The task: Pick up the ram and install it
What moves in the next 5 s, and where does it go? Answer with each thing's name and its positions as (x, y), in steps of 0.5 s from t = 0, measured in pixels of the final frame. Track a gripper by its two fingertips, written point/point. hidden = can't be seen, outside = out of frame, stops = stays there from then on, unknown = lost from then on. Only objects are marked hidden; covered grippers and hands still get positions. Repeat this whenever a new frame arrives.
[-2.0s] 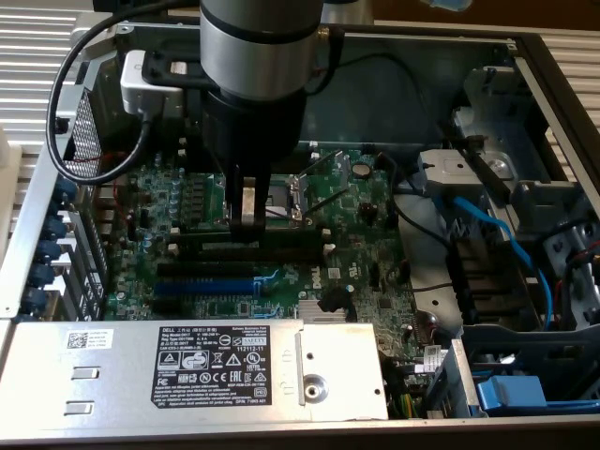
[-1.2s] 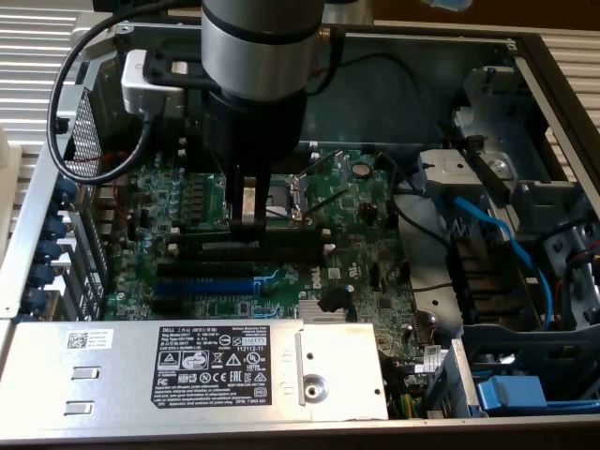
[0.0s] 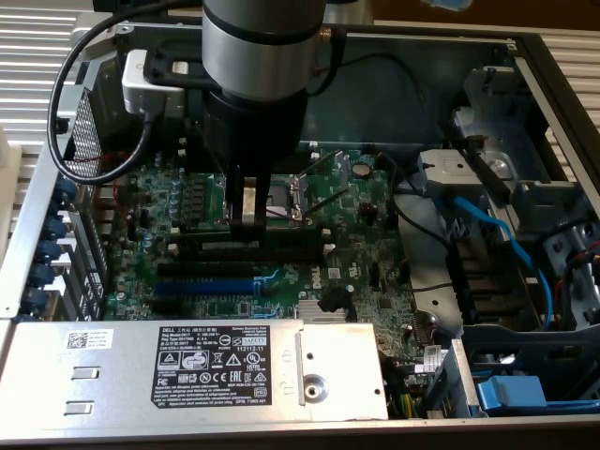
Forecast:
gripper: (243, 235)/(243, 238) (243, 235)/(243, 238) (243, 235)/(243, 238) (243, 229)/(243, 244) (243, 229)/(243, 244) (243, 229)/(243, 244) (243, 229)/(243, 244) (243, 227)/(243, 242) (248, 220)/(248, 235) (252, 217)/(252, 232) (252, 217)/(252, 232)

